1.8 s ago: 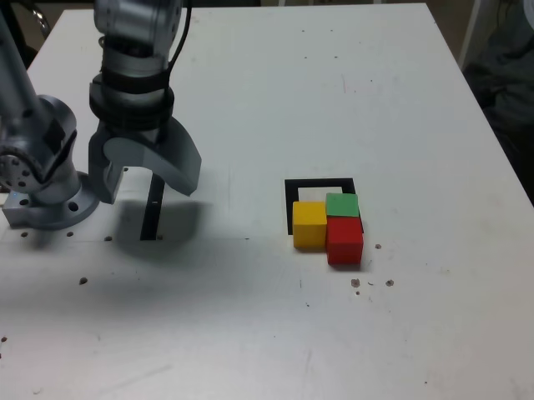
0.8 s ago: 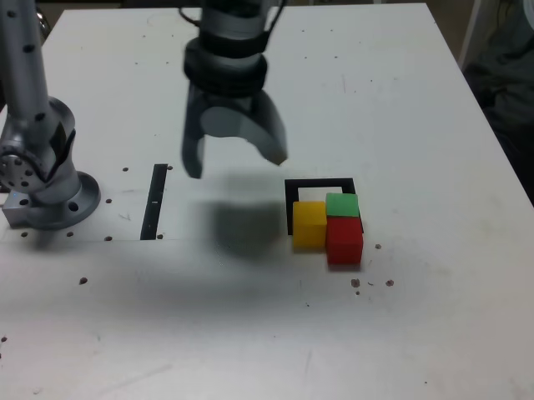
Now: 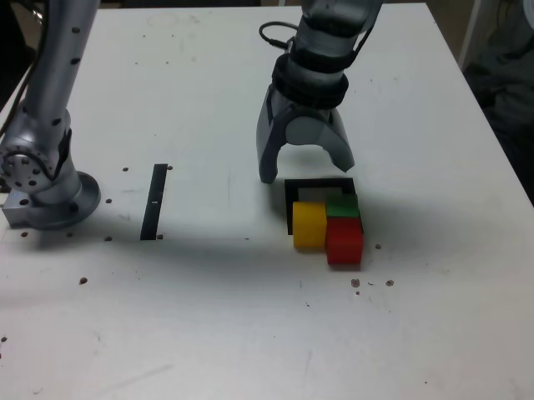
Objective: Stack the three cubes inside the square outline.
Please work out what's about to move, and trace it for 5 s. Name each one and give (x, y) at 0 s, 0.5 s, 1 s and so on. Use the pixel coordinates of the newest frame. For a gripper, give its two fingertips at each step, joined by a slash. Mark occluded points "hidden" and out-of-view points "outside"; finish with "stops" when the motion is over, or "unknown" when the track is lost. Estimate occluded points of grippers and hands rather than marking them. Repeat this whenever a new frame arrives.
red cube: (345, 241) (344, 244) (342, 264) (341, 268) stops
green cube: (342, 216) (343, 220) (344, 238) (344, 242) (344, 242) (344, 242) (344, 242) (344, 242) (344, 242) hidden hidden
gripper: (332, 186)/(267, 175) (335, 208)/(270, 195) (339, 234)/(271, 218) (338, 214)/(271, 199) (361, 197)/(295, 183) (363, 209)/(297, 194) (362, 221)/(294, 205) (351, 194)/(281, 177) (356, 233)/(277, 214) (362, 283)/(282, 260) (373, 306)/(297, 282)

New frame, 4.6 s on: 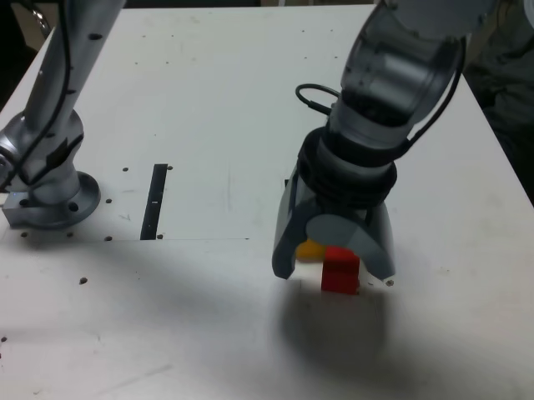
red cube: (341, 268) (341, 268) (341, 268) (336, 269) (328, 231) (320, 183) (315, 147) (321, 163) (326, 179) (329, 188) (326, 187)
gripper: (365, 287)/(285, 263) (374, 310)/(300, 287) (334, 302)/(305, 294) (331, 300)/(308, 293) (322, 288)/(298, 281) (311, 214)/(286, 209) (314, 169)/(292, 165) (326, 181)/(306, 176) (326, 196)/(306, 190) (326, 220)/(306, 214) (343, 220)/(303, 208)

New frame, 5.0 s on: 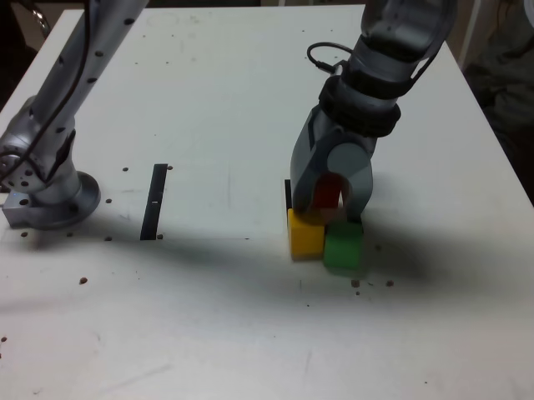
red cube: (326, 187) (328, 198) stops
gripper: (343, 220)/(303, 208) (366, 220)/(299, 201) (358, 201)/(288, 183) (337, 203)/(261, 180) (302, 240)/(238, 192) (295, 236)/(241, 182) (291, 234)/(243, 175) (290, 273)/(248, 210) (291, 280)/(253, 220) (293, 285)/(259, 230) (287, 270)/(270, 243)

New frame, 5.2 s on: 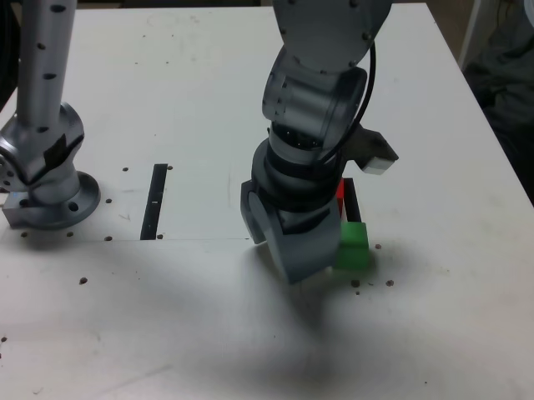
yellow cube: hidden hidden hidden hidden hidden (315, 164) (320, 167) (325, 170) (328, 177) stops
gripper: (284, 261)/(274, 246) (282, 261)/(273, 247) (268, 246)/(258, 231) (279, 200)/(263, 189) (295, 196)/(275, 190) (314, 200)/(295, 195) (322, 204)/(303, 199) (358, 214)/(303, 199) (373, 219)/(298, 198) (375, 186)/(297, 167) (387, 212)/(303, 190)

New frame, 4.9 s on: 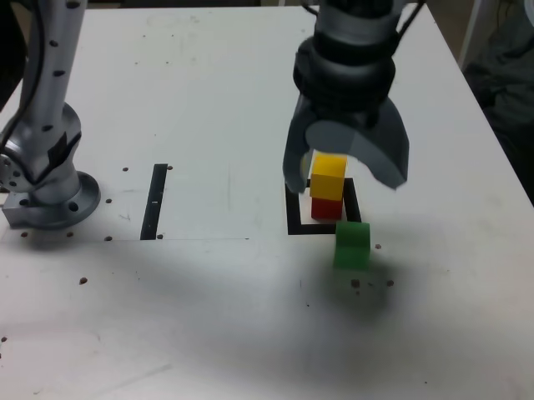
green cube: (352, 245) (352, 245) (352, 245) (352, 245) (348, 245) (340, 228) (330, 187) (323, 154) (325, 151) stops
gripper: (386, 199)/(303, 179) (391, 260)/(309, 233) (382, 286)/(311, 261) (339, 270)/(320, 264) (339, 268)/(322, 262) (335, 270)/(317, 264) (323, 221)/(303, 215) (322, 175)/(304, 170) (321, 165)/(303, 160) (326, 173)/(306, 167) (382, 186)/(303, 163)

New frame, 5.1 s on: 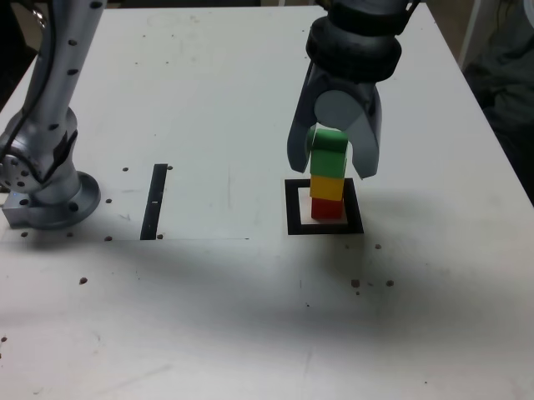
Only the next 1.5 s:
gripper: (382, 187)/(303, 163) (371, 160)/(290, 139) (287, 137)/(208, 116) (220, 173)/(144, 155)

